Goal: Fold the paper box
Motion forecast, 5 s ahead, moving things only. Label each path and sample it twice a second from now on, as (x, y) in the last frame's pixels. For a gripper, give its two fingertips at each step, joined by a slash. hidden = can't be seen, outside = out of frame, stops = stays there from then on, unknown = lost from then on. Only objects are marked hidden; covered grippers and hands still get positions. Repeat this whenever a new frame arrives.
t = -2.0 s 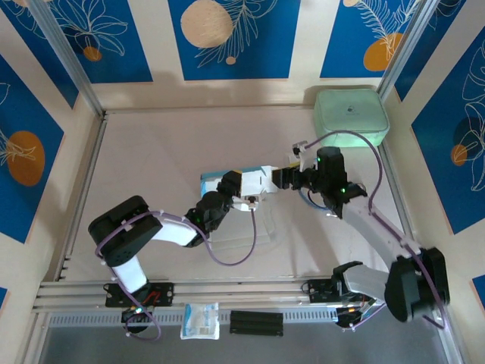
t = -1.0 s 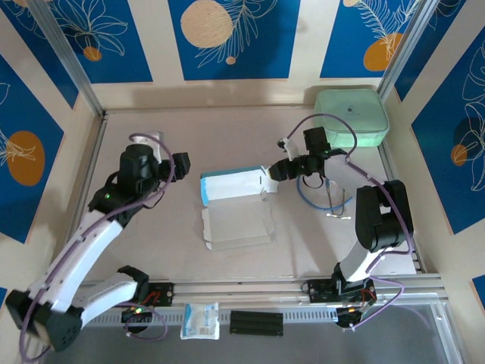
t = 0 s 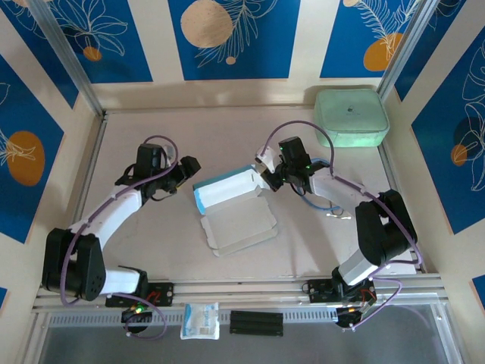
blue and white paper box: (235, 209) (236, 206) (238, 205) (242, 204) (242, 206) (241, 205) (233, 201) (229, 197) (233, 196) (234, 190) (235, 191)
robot's left gripper: (185, 179)/(198, 167) (188, 189)/(199, 178) (194, 192)/(203, 182) (201, 194)/(208, 186) (203, 188)/(208, 181) (202, 187)/(209, 179) (186, 184)/(200, 175) (221, 202)/(224, 202) (234, 209)/(235, 209) stops
robot's right gripper: (264, 174)/(265, 174) (263, 168)/(263, 168) (264, 167)/(264, 167) (265, 168)/(265, 168) (267, 177)/(267, 177) (261, 179)/(263, 178) (263, 179)/(264, 178) (262, 179)/(263, 179) (263, 178)/(264, 178) (260, 194)/(268, 193) (274, 174)/(286, 172)

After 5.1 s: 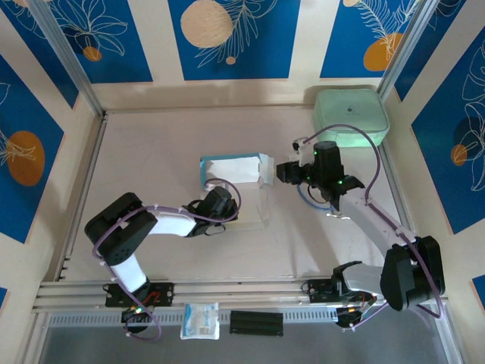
blue and white paper box: (235, 191) (235, 191) (235, 191) (229, 194) (229, 198) (227, 199) (225, 198) (228, 201) (231, 202) stops
robot's left gripper: (235, 208)/(235, 208) (235, 208)/(235, 208) (235, 208)/(235, 208) (234, 208)/(237, 207) (217, 174)/(231, 176) (202, 164)/(219, 172) (205, 164)/(221, 177) (215, 172)/(221, 177) (217, 174)/(222, 179) stops
robot's right gripper: (279, 168)/(290, 165) (281, 166)/(288, 162) (268, 176)/(272, 170) (263, 175)/(264, 173) (260, 171)/(260, 171) (261, 171)/(261, 171) (258, 174)/(258, 174) (254, 174)/(254, 174) (247, 176)/(248, 176) (243, 185)/(246, 183) (264, 156)/(269, 153)

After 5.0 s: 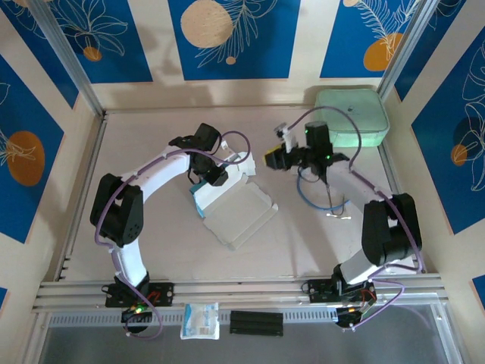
robot's left gripper: (218, 176)/(223, 180) (218, 176)/(223, 180) (218, 176)/(223, 180) (218, 176)/(222, 180) (218, 175)/(223, 180) (217, 175)/(222, 179) (215, 174)/(219, 178) (213, 172)/(218, 176) (214, 172)/(219, 176) (212, 171)/(224, 181) (192, 159)/(216, 165)
robot's right gripper: (263, 158)/(269, 154) (262, 153)/(267, 150) (256, 160)/(259, 156) (249, 168)/(251, 164) (244, 173)/(245, 168) (240, 173)/(241, 167) (236, 169)/(237, 166) (232, 166)/(235, 162) (233, 166)/(233, 165) stops

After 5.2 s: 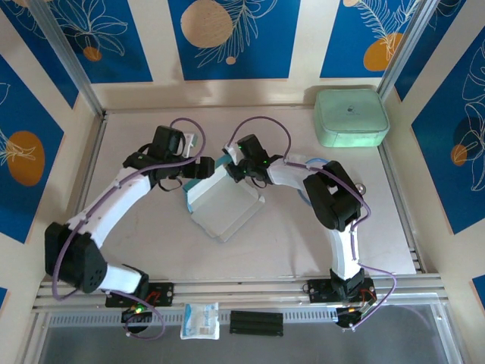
blue and white paper box: (223, 197) (235, 196) (247, 195) (266, 195) (275, 199) (265, 203) (265, 203) (266, 200) (257, 200) (247, 203) (240, 204)
robot's left gripper: (186, 165)/(210, 167) (199, 174)/(214, 175) (193, 164)/(216, 166) (169, 160)/(194, 161) (167, 174)/(192, 173) (174, 172)/(197, 174) (213, 191)/(226, 210) (223, 199)/(235, 221) (213, 188)/(232, 207) (191, 184)/(217, 194) (186, 184)/(212, 192)
robot's right gripper: (230, 169)/(232, 167) (232, 176)/(234, 175) (238, 174)/(239, 174) (262, 160)/(262, 160) (250, 190)/(248, 186) (252, 189)/(252, 181) (289, 233)/(303, 235) (284, 229)/(292, 235) (282, 225)/(283, 225) (265, 212)/(270, 212) (259, 203)/(280, 199)

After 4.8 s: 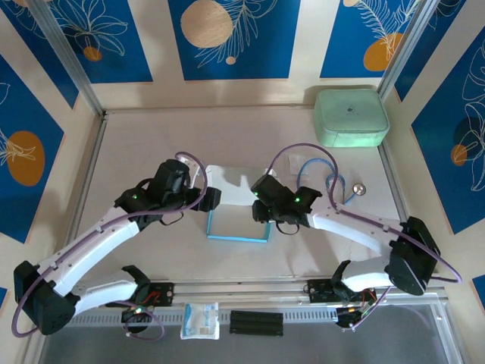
blue and white paper box: (240, 204) (240, 205) (240, 205) (240, 206) (241, 207) (242, 203) (244, 201) (245, 200) (243, 187) (243, 178) (244, 176)
robot's left gripper: (190, 185)/(216, 193) (195, 156)/(217, 170) (202, 171)/(217, 183) (206, 179)/(214, 184) (207, 183)/(211, 186) (208, 181)/(208, 182) (213, 181)/(214, 182) (213, 181)/(214, 181) (214, 170)/(215, 170) (215, 159)/(215, 159) (215, 164)/(216, 164)
robot's right gripper: (260, 210)/(269, 210) (269, 173)/(291, 168) (265, 187)/(281, 181) (271, 188)/(278, 185) (273, 188)/(279, 186) (277, 187)/(277, 187) (274, 184)/(291, 180) (277, 185)/(284, 182) (275, 174)/(275, 174) (271, 158)/(271, 158) (269, 163)/(269, 163)

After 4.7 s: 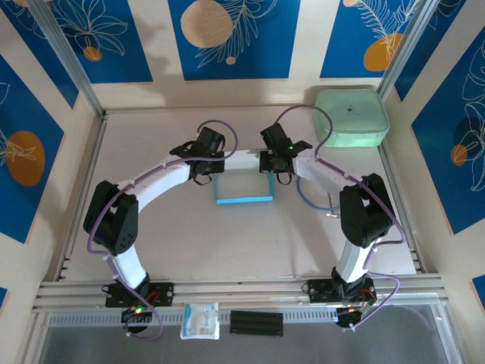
blue and white paper box: (244, 177) (245, 176) (243, 172) (237, 188) (230, 190) (227, 190) (227, 190) (229, 190) (231, 191) stops
robot's left gripper: (215, 164)/(216, 164) (216, 164)/(216, 164) (217, 168)/(218, 168) (212, 192)/(225, 189) (202, 199)/(222, 194) (171, 175)/(194, 168) (190, 166)/(205, 164) (198, 175)/(207, 174) (200, 181)/(208, 179) stops
robot's right gripper: (270, 165)/(270, 165) (269, 163)/(269, 163) (270, 171)/(270, 171) (266, 180)/(266, 180) (261, 183)/(261, 183) (260, 187)/(260, 187) (258, 188)/(258, 188) (256, 194)/(259, 192) (246, 211)/(265, 204) (274, 193)/(293, 196) (263, 189)/(274, 196)

